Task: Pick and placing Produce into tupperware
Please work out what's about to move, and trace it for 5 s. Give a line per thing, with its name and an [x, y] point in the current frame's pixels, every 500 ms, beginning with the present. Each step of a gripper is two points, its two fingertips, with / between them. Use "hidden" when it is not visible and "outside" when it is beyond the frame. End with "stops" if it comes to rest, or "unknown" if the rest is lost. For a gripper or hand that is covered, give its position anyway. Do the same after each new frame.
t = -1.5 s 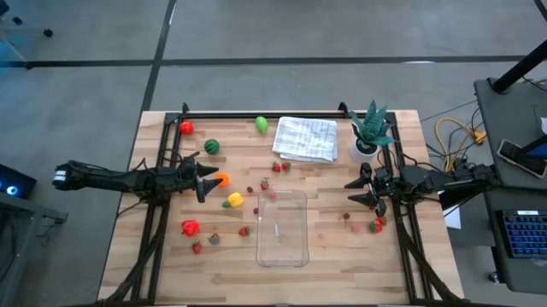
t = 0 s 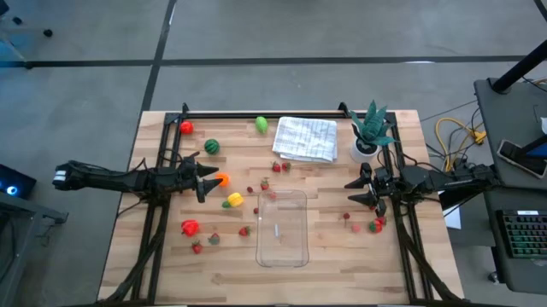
robot's right gripper: [347, 197]/[344, 188] [347, 197]/[344, 188] [347, 197]/[344, 188] [347, 197]/[344, 188] [347, 197]/[344, 188] [347, 197]/[344, 188] [347, 197]/[344, 188] [356, 178]/[352, 169] [356, 190]/[353, 177] [346, 167]/[353, 162] [340, 207]/[348, 205]

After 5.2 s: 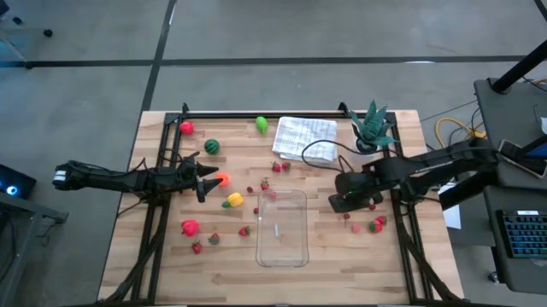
dark red cherry: [346, 217] [346, 217] hidden hidden hidden hidden hidden hidden hidden [276, 204] [276, 205]
robot's right gripper: [340, 213]/[349, 210] [344, 215]/[354, 212] [341, 215]/[351, 213] [340, 216]/[354, 212] [342, 215]/[352, 212] [344, 217]/[351, 215] [340, 216]/[344, 214] [306, 206]/[309, 203] [284, 216]/[289, 211] [324, 200]/[337, 194] [361, 206]/[375, 204]

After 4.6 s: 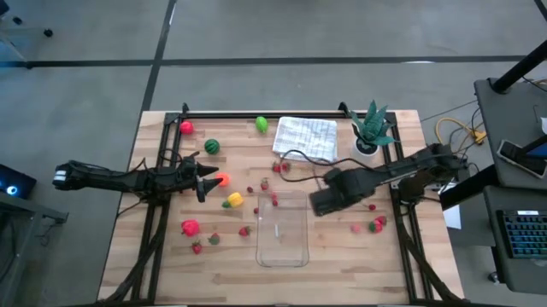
dark red cherry: [372, 207] hidden hidden hidden hidden [372, 207] hidden hidden hidden hidden [287, 250]
robot's right gripper: [334, 202]/[348, 196] [363, 208]/[378, 207] [368, 205]/[381, 208] [364, 203]/[377, 205] [372, 212]/[383, 205] [371, 207]/[383, 203] [365, 203]/[377, 205] [362, 204]/[369, 205] [360, 205]/[364, 205] [302, 200]/[306, 198] [281, 225]/[287, 220]

